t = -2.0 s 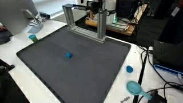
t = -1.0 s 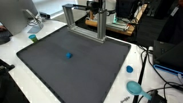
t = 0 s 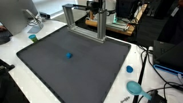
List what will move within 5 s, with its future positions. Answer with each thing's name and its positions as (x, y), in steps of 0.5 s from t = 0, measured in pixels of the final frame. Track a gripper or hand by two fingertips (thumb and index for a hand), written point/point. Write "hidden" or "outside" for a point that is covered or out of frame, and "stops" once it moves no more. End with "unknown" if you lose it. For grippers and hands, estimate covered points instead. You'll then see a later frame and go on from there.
gripper: outside outside/(95, 1) (87, 4)/(94, 5) (87, 4)/(94, 5) (88, 4)/(95, 5) (88, 4)/(94, 6) (87, 5)/(94, 6) (87, 5)/(94, 6) (87, 5)/(95, 6) (88, 6)/(94, 7) (88, 4)/(96, 6)

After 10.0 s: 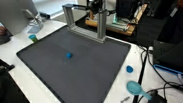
wooden roller with handle: (92, 18) (92, 17) (91, 17) (91, 17) (90, 16) (87, 15) (75, 16) (68, 25) (68, 30) (66, 34) (64, 37)
gripper: (88, 6)/(94, 7) (87, 5)/(95, 7) (88, 6)/(93, 7) (88, 3)/(94, 5) (89, 4)/(93, 5) (86, 2)/(90, 3) outside (63, 12)/(67, 14) (68, 16)/(72, 18) (69, 23)/(73, 26) (57, 24)/(61, 26)

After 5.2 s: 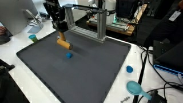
wooden roller with handle: (63, 39) (65, 43) (66, 46) (67, 46) (66, 47) (65, 47) (66, 48) (67, 48) (64, 52) (64, 53) (62, 49)
gripper: (57, 24)/(61, 27) (60, 31)/(64, 34) (62, 33)/(65, 36) (63, 34)/(66, 37) (62, 34)/(65, 37) (61, 34)/(65, 37) (62, 35)/(65, 38) (63, 36)/(66, 39) (61, 39)/(64, 42) (60, 41)/(63, 44) (58, 35)/(61, 38)

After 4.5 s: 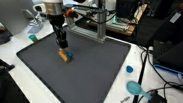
wooden roller with handle: (63, 53) (62, 49) (63, 49) (66, 50) (66, 51) (65, 52) (66, 51) (68, 49) stops
gripper: (60, 41)/(63, 44) (58, 35)/(61, 38) (63, 37)/(67, 40) (64, 37)/(68, 40) (63, 40)/(66, 43) (62, 40)/(66, 44) (61, 36)/(64, 39) (66, 36)/(69, 38) (67, 36)/(70, 39) (66, 37)/(69, 40) (65, 38)/(68, 41)

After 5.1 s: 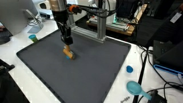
human hand: (2, 27)/(5, 27) (2, 27)/(5, 27) (2, 27)/(5, 27) (2, 27)/(5, 27) (2, 27)/(5, 27) (3, 31)/(6, 33) (5, 35)/(8, 37) (5, 36)/(9, 38) stops

